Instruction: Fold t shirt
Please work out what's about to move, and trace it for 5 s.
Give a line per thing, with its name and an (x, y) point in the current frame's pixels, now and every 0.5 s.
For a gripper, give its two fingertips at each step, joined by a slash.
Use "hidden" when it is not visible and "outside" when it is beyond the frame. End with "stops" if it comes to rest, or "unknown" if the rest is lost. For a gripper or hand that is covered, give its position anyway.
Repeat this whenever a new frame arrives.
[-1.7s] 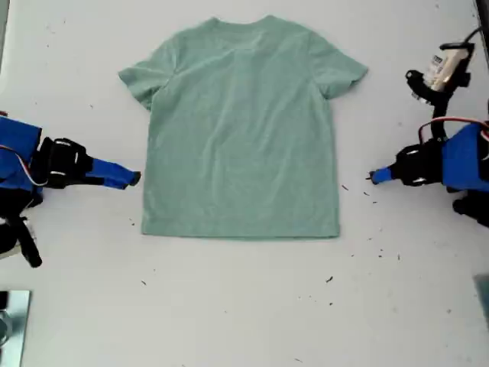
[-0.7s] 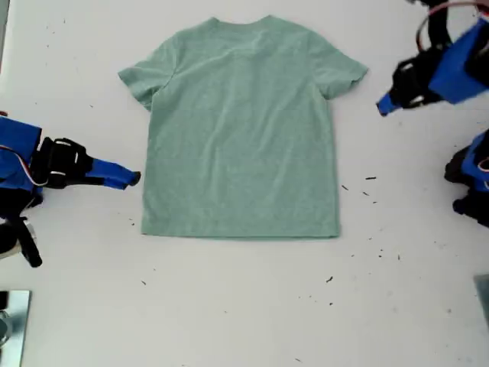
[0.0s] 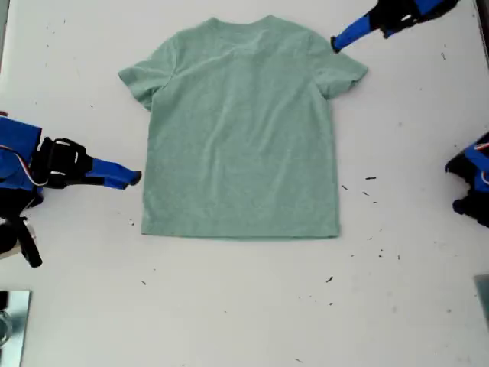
green t-shirt: (241, 125) (240, 123) (250, 119) (268, 112) (263, 120) (256, 129) stops
robot's left gripper: (129, 188)/(135, 186) (129, 188)/(135, 186) (129, 188)/(135, 186) (129, 188)/(135, 186) (128, 191)/(129, 191) (128, 190)/(129, 190) (126, 190)/(127, 190) (127, 188)/(127, 188) (130, 117)/(130, 117) (149, 44)/(181, 42) (156, 70)/(185, 70)
robot's right gripper: (384, 26)/(344, 38) (363, 68)/(331, 77) (362, 65)/(332, 72) (364, 57)/(361, 58) (327, 50)/(325, 51) (280, 103)/(253, 115) (355, 98)/(337, 102) (387, 160)/(384, 160) (384, 157)/(381, 157) stops

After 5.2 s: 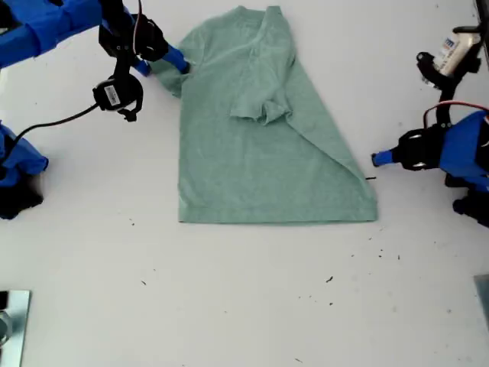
green t-shirt: (256, 130) (247, 129) (242, 129) (251, 137) (251, 137) (251, 137) (251, 137) (251, 137) (254, 137) (259, 139) (264, 141)
robot's left gripper: (160, 79)/(184, 79) (163, 47)/(163, 47) (215, 63)/(215, 63) (237, 90)/(259, 96) (157, 89)/(158, 89) (131, 178)/(131, 178) stops
robot's right gripper: (382, 159)/(380, 160) (382, 159)/(380, 159) (382, 159)/(380, 160) (382, 160)/(380, 160) (382, 160)/(380, 160) (382, 160)/(380, 161) (380, 148)/(369, 153) (362, 148)/(336, 166) (362, 156)/(342, 167) (361, 163)/(360, 164) (342, 162)/(341, 163)

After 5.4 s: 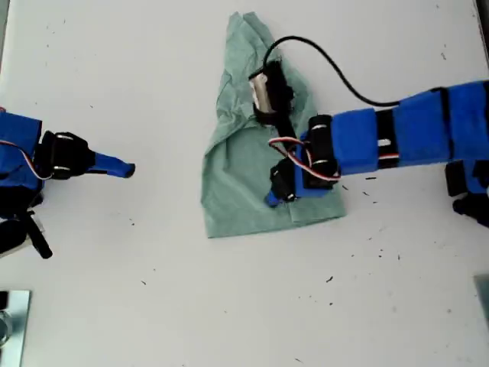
green t-shirt: (267, 144) (267, 144) (267, 144) (267, 144) (267, 144) (267, 144) (268, 144) (249, 146) (247, 144) stops
robot's left gripper: (131, 178)/(131, 178) (131, 178)/(132, 178) (131, 178)/(132, 178) (119, 176)/(119, 176) (172, 190)/(196, 194) (195, 201)/(222, 207) (206, 202)/(207, 202) (178, 189)/(179, 189) (206, 185)/(206, 185) (248, 197)/(268, 202) (187, 171)/(212, 174)
robot's right gripper: (292, 185)/(277, 192) (323, 167)/(301, 177) (383, 167)/(380, 167) (382, 164)/(380, 165) (381, 164)/(379, 164) stops

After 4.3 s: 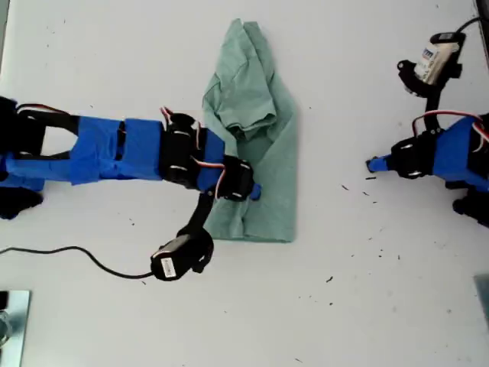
green t-shirt: (248, 143) (247, 142) (246, 142) (246, 142) (246, 142) (246, 142) (246, 142) (243, 156) (239, 178) (239, 172) (244, 138)
robot's left gripper: (248, 196)/(253, 197) (222, 182)/(249, 188) (140, 182)/(142, 182) (127, 187)/(127, 187) (163, 215)/(163, 216) (196, 224)/(224, 236) (204, 208)/(229, 215) (210, 214)/(211, 214) (210, 272)/(211, 273) (226, 189)/(227, 189) (184, 80)/(210, 74)
robot's right gripper: (378, 165)/(376, 165) (378, 165)/(376, 165) (378, 165)/(376, 165) (380, 169)/(378, 170) (324, 190)/(324, 190) (304, 201)/(272, 212) (295, 205)/(265, 213) (290, 213)/(288, 213) (294, 251)/(293, 251) (272, 162)/(271, 163) (292, 62)/(272, 58)

